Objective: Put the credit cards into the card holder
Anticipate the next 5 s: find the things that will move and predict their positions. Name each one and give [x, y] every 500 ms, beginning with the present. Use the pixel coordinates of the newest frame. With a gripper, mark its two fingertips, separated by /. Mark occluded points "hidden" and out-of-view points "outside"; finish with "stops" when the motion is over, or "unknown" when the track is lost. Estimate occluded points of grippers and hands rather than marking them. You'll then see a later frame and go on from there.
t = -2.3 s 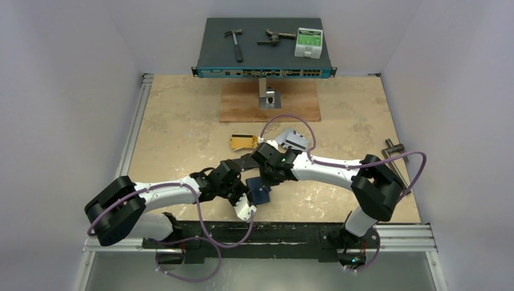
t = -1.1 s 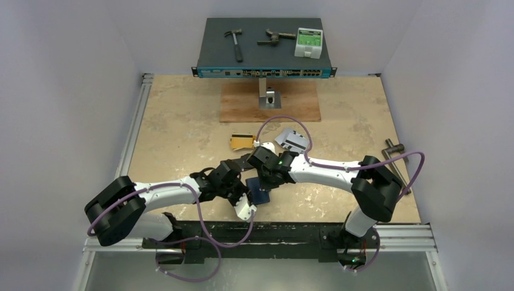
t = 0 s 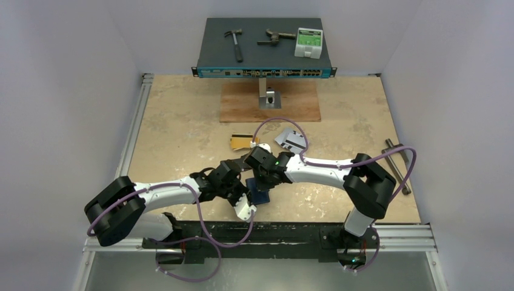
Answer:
robot's right gripper: [260, 188]/[261, 187] [258, 188]/[260, 187] [257, 188]/[259, 187] [257, 182]/[268, 180] [265, 184]/[273, 181] [262, 185]/[272, 182] [264, 186]/[270, 183] [263, 185]/[273, 182] [264, 185]/[273, 183] [268, 186]/[274, 184] [272, 184]/[275, 183]

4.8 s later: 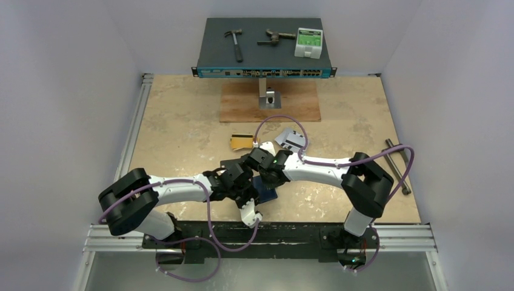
robot's left gripper: [256, 192]/[255, 194] [256, 193]/[254, 194] [256, 193]/[254, 195] [253, 196]/[251, 197] [254, 188]/[251, 192] [260, 184]/[257, 187] [265, 183]/[262, 187] [265, 185]/[262, 188] stops

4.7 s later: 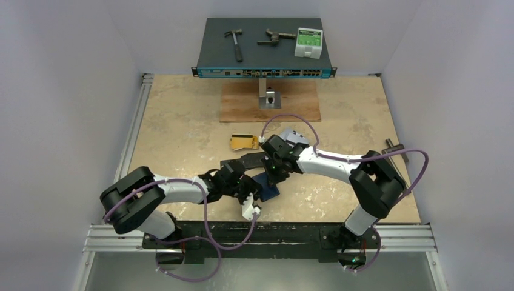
robot's right gripper: [268, 184]/[270, 184] [268, 184]/[269, 183] [268, 182]/[269, 182] [267, 181]/[268, 181] [269, 177]/[278, 174] [267, 183]/[276, 179] [272, 180]/[274, 179] [271, 179]/[272, 179] stops

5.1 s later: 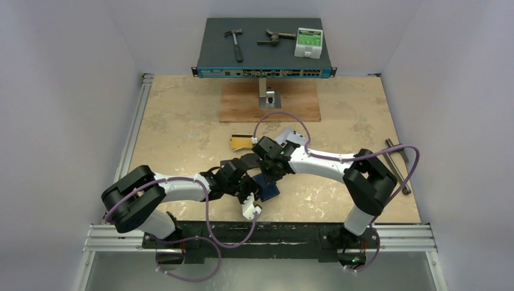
blue card holder: [266, 187] [266, 187] [266, 187] [266, 187] [262, 183] hidden hidden [271, 206] stops
robot's left gripper: [260, 188]/[260, 188] [260, 188]/[260, 188] [260, 188]/[260, 188] [260, 188]/[260, 188] [259, 187]/[259, 188] [244, 186]/[243, 188] [228, 194]/[224, 205] [206, 138]/[212, 149] [192, 127]/[207, 140] [172, 131]/[192, 135] [178, 141]/[197, 145]
robot's right gripper: [268, 182]/[269, 181] [268, 182]/[269, 182] [267, 183]/[268, 183] [267, 186]/[269, 185] [265, 186]/[266, 186] [240, 182]/[242, 181] [229, 187]/[242, 185] [243, 208]/[264, 200] [259, 163]/[284, 161] [331, 130]/[355, 140] [345, 133]/[368, 145]

